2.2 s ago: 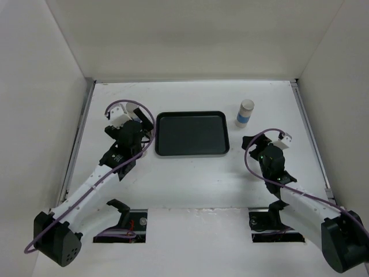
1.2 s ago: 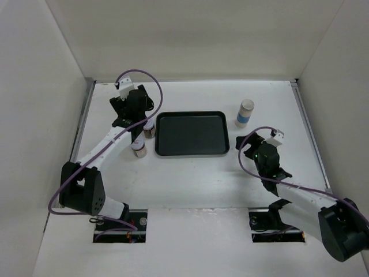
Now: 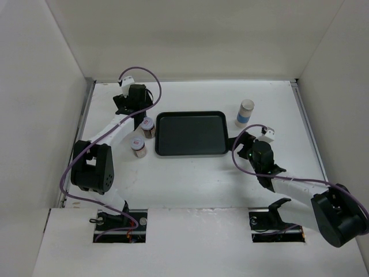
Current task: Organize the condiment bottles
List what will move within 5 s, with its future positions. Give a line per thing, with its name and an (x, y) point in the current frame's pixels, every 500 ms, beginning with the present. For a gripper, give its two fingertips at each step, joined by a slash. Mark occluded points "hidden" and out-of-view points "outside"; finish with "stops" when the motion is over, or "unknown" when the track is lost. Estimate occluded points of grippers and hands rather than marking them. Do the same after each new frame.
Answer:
tall blue-label bottle: hidden hidden hidden (173, 110) (176, 117) stops
short dark spice jar: (148, 128) (148, 128) (148, 128) (148, 128) (148, 128) hidden hidden hidden hidden (192, 134) (192, 134)
robot's left gripper: (127, 109)/(144, 102) (132, 108)/(144, 104) (144, 93)/(157, 90) (168, 102)/(181, 100) (164, 111)/(184, 109) (141, 113)/(160, 108) (140, 125)/(156, 121) (138, 125)/(151, 121) (167, 128)/(180, 128) (182, 130)/(200, 131) (137, 124)/(159, 118)

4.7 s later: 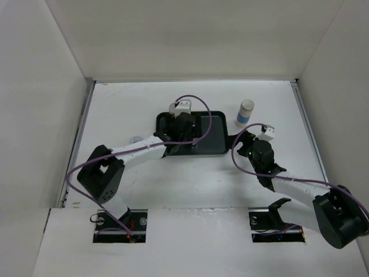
short orange-label spice jar: (138, 147) (138, 147) (138, 147) hidden hidden (170, 137) stops
tall blue-label bottle: (244, 113) (244, 113) (244, 113) (244, 113) (244, 113) (244, 113) (244, 113) (244, 113) (244, 113) (225, 110) (213, 116)
robot's left gripper: (178, 127)/(198, 127) (123, 138)/(144, 129) (129, 148)/(147, 142) (138, 138)/(151, 136) (162, 132)/(175, 132) (162, 136)/(182, 135) (149, 139)/(163, 136) (145, 143)/(156, 139) (145, 144)/(158, 138) (142, 145)/(158, 138) (140, 146)/(156, 138)
robot's right gripper: (229, 136)/(243, 142) (228, 137)/(242, 143) (228, 137)/(242, 143) (228, 138)/(242, 143) (229, 137)/(242, 141) (229, 136)/(244, 141) (244, 110)/(262, 118) (240, 103)/(259, 108) (239, 107)/(251, 109) (225, 98)/(238, 98) (204, 114)/(220, 112)

